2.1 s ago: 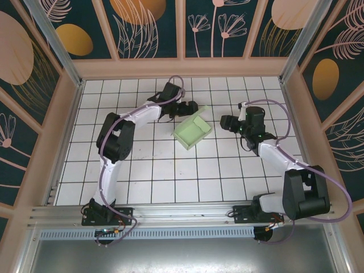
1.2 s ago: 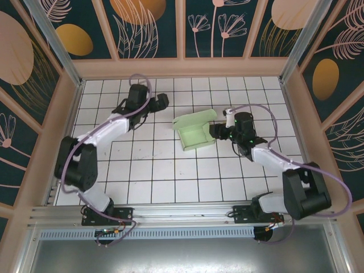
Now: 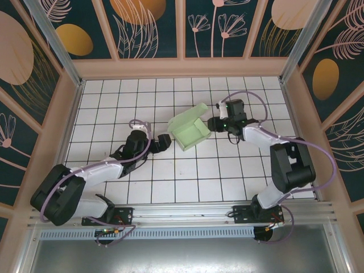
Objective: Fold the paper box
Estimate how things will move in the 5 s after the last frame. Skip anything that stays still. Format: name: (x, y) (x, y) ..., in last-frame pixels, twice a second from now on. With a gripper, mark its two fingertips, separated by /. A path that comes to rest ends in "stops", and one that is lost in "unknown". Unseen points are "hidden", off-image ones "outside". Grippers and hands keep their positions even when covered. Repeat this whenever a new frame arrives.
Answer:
light green paper box: (190, 126) (191, 127) (187, 125) (183, 124) (183, 122) (183, 122) (184, 123) (185, 125) (184, 122) stops
robot's left gripper: (152, 140)/(168, 137) (160, 115)/(175, 122) (177, 111)/(178, 112) (173, 111)/(173, 111) (173, 108)/(173, 108) (172, 111)/(172, 111) (172, 111)/(172, 111) (172, 110)/(172, 110) (172, 108)/(172, 108) stops
robot's right gripper: (210, 124)/(217, 122) (210, 122)/(219, 121) (210, 122)/(219, 121) (206, 121)/(214, 117) (199, 124)/(205, 121) (199, 126)/(204, 123) (199, 127)/(203, 125) (201, 129)/(202, 128) (199, 126)/(199, 126) stops

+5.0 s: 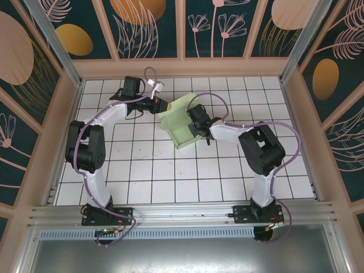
light green paper box: (182, 121) (182, 125) (183, 130) (183, 133) (183, 133) (183, 134) (183, 134) (181, 132) stops
robot's left gripper: (170, 106)/(170, 106) (169, 112)/(169, 112) stops
robot's right gripper: (198, 125)/(199, 125) (195, 129)/(204, 125) (202, 131)/(208, 130) (202, 137)/(204, 137) (203, 131)/(209, 131) (201, 137)/(205, 137) (201, 140)/(203, 140) (199, 138)/(199, 138) (198, 136)/(199, 136) (199, 140)/(200, 140) (198, 140)/(201, 140)

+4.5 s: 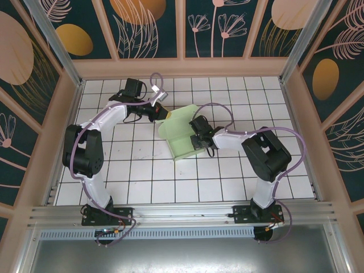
robot's left gripper: (170, 114)/(170, 114) (170, 114)/(170, 115) (168, 114)/(171, 118) (159, 105)/(170, 116) (132, 108)/(151, 113) (131, 114)/(149, 118) (136, 118)/(153, 122) (138, 119)/(155, 123) (140, 120)/(156, 124) (148, 120)/(160, 124) (158, 119)/(163, 123)
robot's right gripper: (199, 140)/(200, 140) (198, 140)/(201, 140) (193, 141)/(203, 138) (201, 128)/(214, 125) (206, 112)/(214, 103) (199, 115)/(202, 106) (197, 120)/(197, 115) (195, 116)/(195, 112) (195, 118)/(195, 112) (201, 127)/(207, 118) (198, 139)/(205, 138)

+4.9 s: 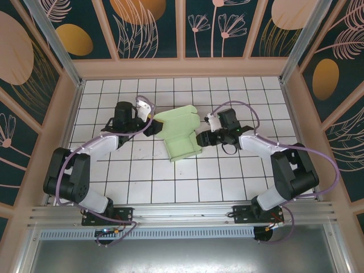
light green paper box: (179, 131) (178, 130) (178, 129) (178, 129) (179, 129) (179, 130) (179, 129) (179, 129) (179, 128) (179, 125) (178, 122)
robot's left gripper: (157, 118)/(163, 123) (162, 123)/(164, 125) (163, 124)/(164, 125) (164, 123)/(164, 124) (164, 124)/(165, 124) (165, 124)/(165, 124) (165, 124)/(165, 124) (165, 125)/(165, 125) (165, 123)/(165, 123) (164, 120)/(164, 120) (164, 119)/(164, 119)
robot's right gripper: (198, 140)/(206, 137) (198, 140)/(201, 141) (195, 139)/(196, 139) (195, 134)/(195, 134) (197, 133)/(197, 133) (195, 136)/(200, 135) (192, 133)/(202, 132) (197, 132)/(200, 132) (197, 134)/(198, 134) (196, 131)/(196, 131) (196, 129)/(196, 129)

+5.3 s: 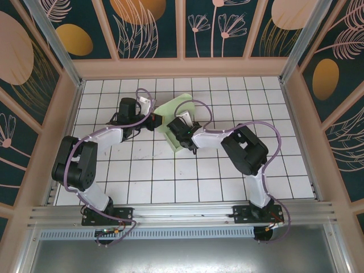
robot's left gripper: (164, 119)/(164, 119) (165, 121)/(165, 121) (163, 124)/(167, 126) (154, 120)/(166, 127) (137, 115)/(154, 120) (135, 111)/(152, 116) (145, 104)/(154, 112) (148, 106)/(155, 116) stops
robot's right gripper: (195, 128)/(196, 128) (194, 132)/(199, 130) (192, 132)/(204, 128) (212, 127)/(222, 128) (198, 139)/(205, 139) (204, 131)/(214, 130) (198, 117)/(208, 113) (195, 112)/(202, 104) (194, 111)/(198, 104) (194, 116)/(196, 112) (192, 116)/(194, 112)

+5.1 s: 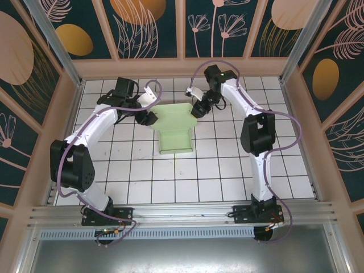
light green paper box: (174, 127) (174, 126) (175, 125) (176, 123) (176, 122) (176, 122) (177, 122) (176, 120) (175, 115) (173, 110) (176, 107)
robot's left gripper: (149, 107)/(156, 118) (149, 107)/(156, 117) (149, 107)/(156, 116) (149, 105)/(156, 113) (153, 107)/(158, 113) (156, 112)/(159, 116) (155, 116)/(157, 118) (157, 118)/(157, 118) (155, 111)/(155, 111) (156, 103)/(156, 103) (159, 100)/(159, 100)
robot's right gripper: (192, 116)/(194, 112) (193, 115)/(193, 115) (193, 115)/(193, 115) (194, 110)/(194, 110) (194, 110)/(194, 110) (194, 110)/(194, 110) (194, 110)/(194, 110) (194, 109)/(194, 109) (190, 103)/(190, 103) (189, 102)/(189, 102) (190, 99)/(190, 99)

